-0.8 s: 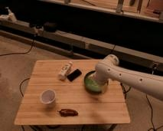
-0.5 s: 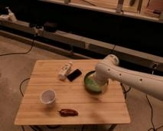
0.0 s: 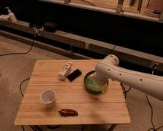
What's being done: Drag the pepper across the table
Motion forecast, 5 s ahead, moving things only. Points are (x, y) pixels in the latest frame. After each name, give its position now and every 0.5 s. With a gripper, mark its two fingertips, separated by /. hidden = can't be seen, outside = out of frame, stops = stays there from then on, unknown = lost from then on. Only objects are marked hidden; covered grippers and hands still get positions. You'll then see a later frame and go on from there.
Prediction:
robot's right gripper: (102, 92)/(90, 79) (103, 92)/(90, 79) (102, 92)/(90, 79) (103, 92)/(90, 79) (97, 92)/(85, 79) (81, 94)/(70, 80) (79, 95)/(69, 81) (72, 105)/(63, 89) (72, 115)/(66, 97) stops

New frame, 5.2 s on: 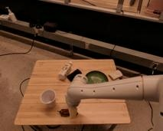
dark red pepper: (69, 113) (69, 113) (69, 113) (69, 113) (69, 113) (70, 114) (75, 114) (81, 114) (86, 114) (93, 114) (99, 114)
robot's right gripper: (71, 117)/(66, 98) (72, 119)/(67, 100) (73, 121)/(68, 103) (71, 118)/(68, 107) (70, 115)/(68, 106) (71, 116)/(69, 108) (75, 115)/(74, 111) (81, 114)/(81, 110) (86, 114)/(86, 110) (94, 114)/(94, 109) (101, 115)/(101, 110)

